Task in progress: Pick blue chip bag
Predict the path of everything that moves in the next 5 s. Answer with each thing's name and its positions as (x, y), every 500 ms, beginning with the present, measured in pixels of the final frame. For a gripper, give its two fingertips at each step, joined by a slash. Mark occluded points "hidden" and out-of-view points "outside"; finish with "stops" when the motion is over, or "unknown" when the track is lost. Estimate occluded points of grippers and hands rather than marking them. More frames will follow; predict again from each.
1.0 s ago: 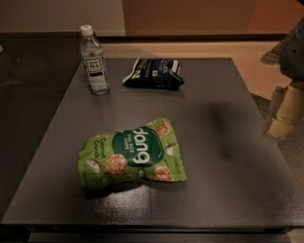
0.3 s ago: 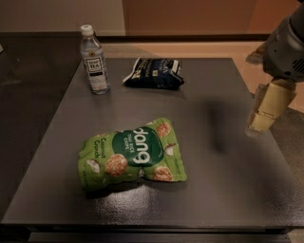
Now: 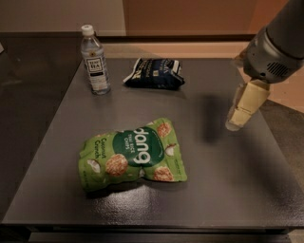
blue chip bag: (154, 74) (154, 74) (154, 74) (154, 74) (154, 74) (154, 74) (153, 74) (153, 73) (156, 70) (159, 57) (163, 43)
robot gripper: (231, 127)/(233, 62) (208, 113)/(215, 56) (190, 98)/(202, 47) (177, 90)/(192, 47) (166, 85)/(183, 48) (159, 85)/(175, 53) (156, 85)/(167, 58) (158, 81)/(163, 67) (160, 76)/(165, 64) (163, 64)/(167, 52) (167, 51)/(171, 38)

